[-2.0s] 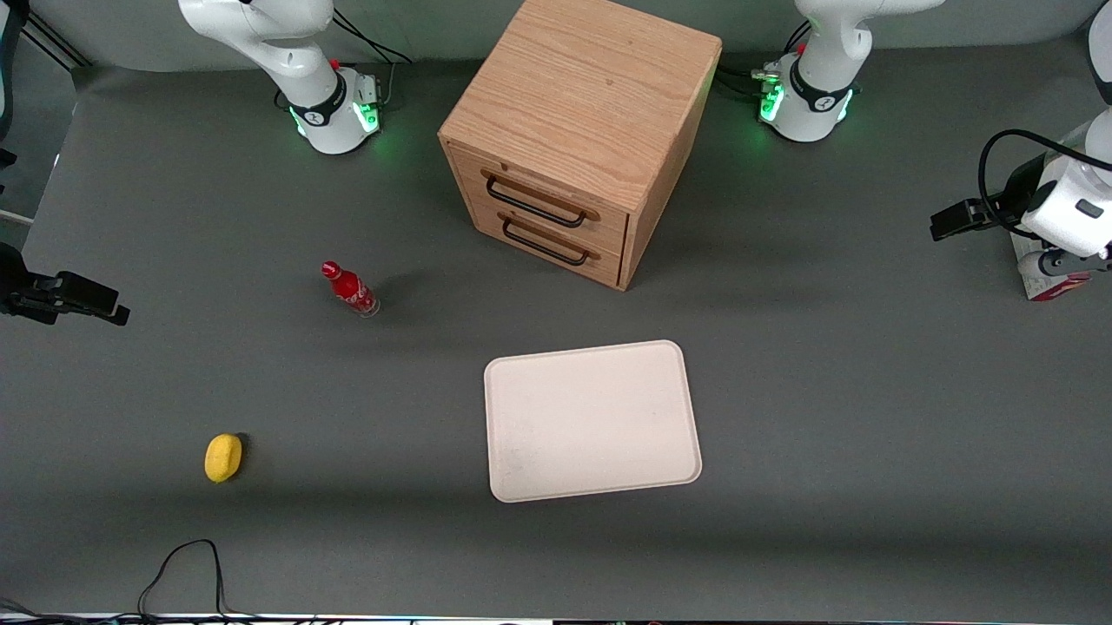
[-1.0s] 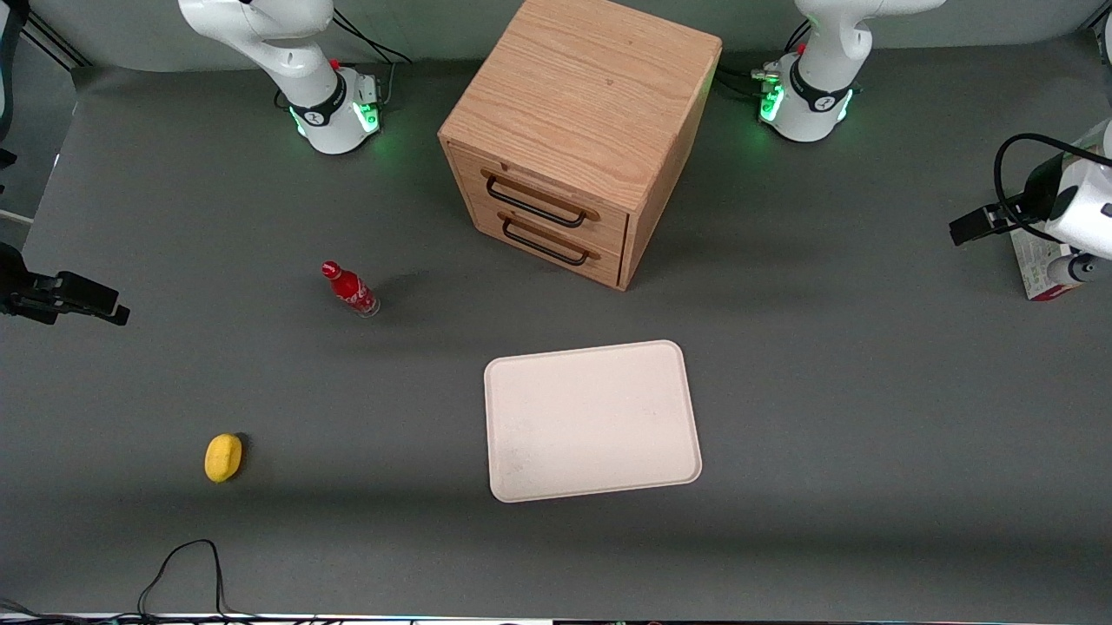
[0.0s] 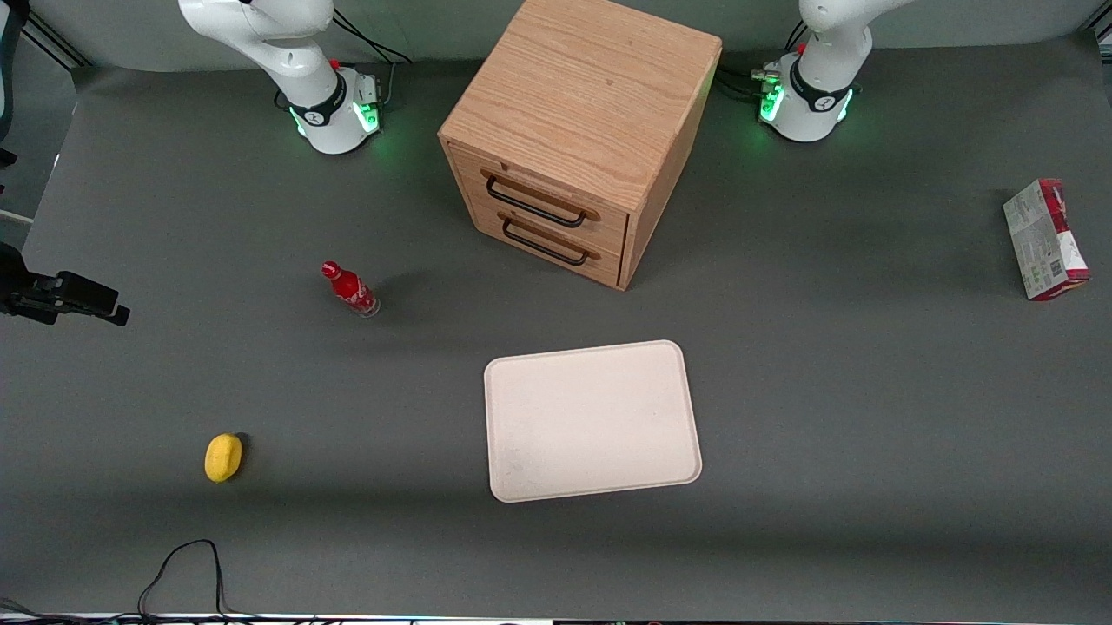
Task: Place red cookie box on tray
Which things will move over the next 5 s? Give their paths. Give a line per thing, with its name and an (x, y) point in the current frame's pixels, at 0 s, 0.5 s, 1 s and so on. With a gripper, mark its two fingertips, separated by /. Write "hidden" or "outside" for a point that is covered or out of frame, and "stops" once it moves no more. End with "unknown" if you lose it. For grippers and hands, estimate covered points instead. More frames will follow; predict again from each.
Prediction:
red cookie box: (1046, 240) (1046, 240) (1046, 240) (1046, 240) (1046, 240) (1046, 240) (1046, 240) (1047, 240) (1052, 241) (1082, 241) hidden
gripper: outside outside outside outside outside (1078, 216)/outside (1045, 236)/(1090, 223) (1036, 242)/(1076, 231) (1046, 237)/(1052, 236) (1074, 238)/(1078, 238) outside

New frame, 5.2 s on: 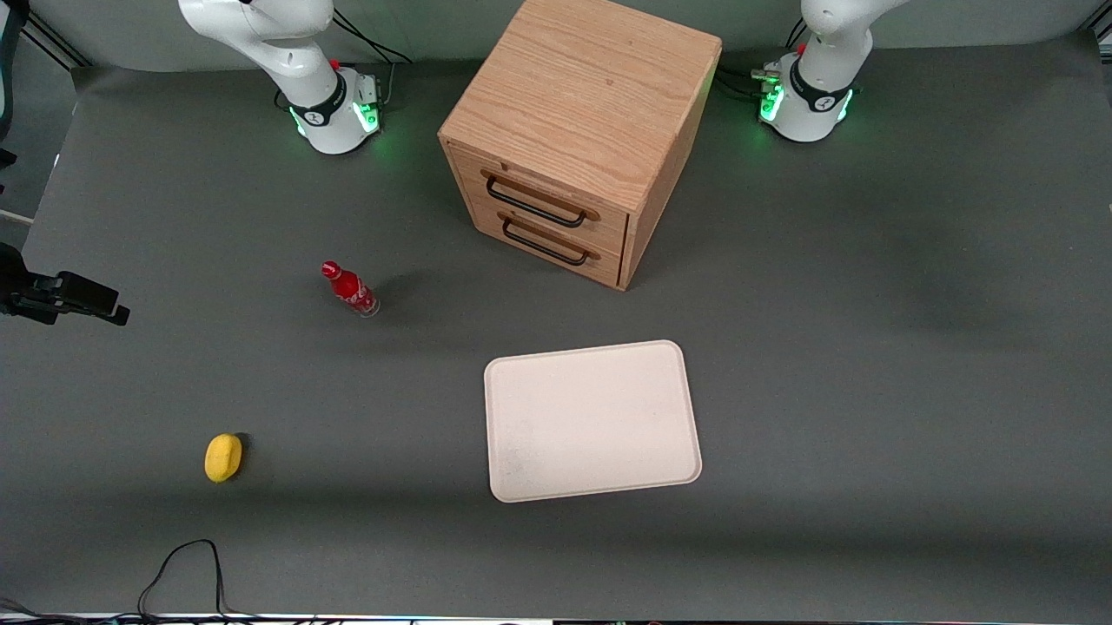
red cookie box: hidden (1012, 305) (842, 356) (715, 386) (671, 389) (662, 392) (658, 393) (644, 398) (631, 403) stops
gripper: outside (1057, 304)/(1062, 303) (828, 352)/(832, 351) (706, 386)/(710, 385) (668, 382)/(671, 381) (662, 387)/(666, 387) (652, 392)/(675, 386) (679, 395)/(730, 386) (837, 357)/(900, 352) (918, 310)/(983, 302) (925, 249)/(987, 240)

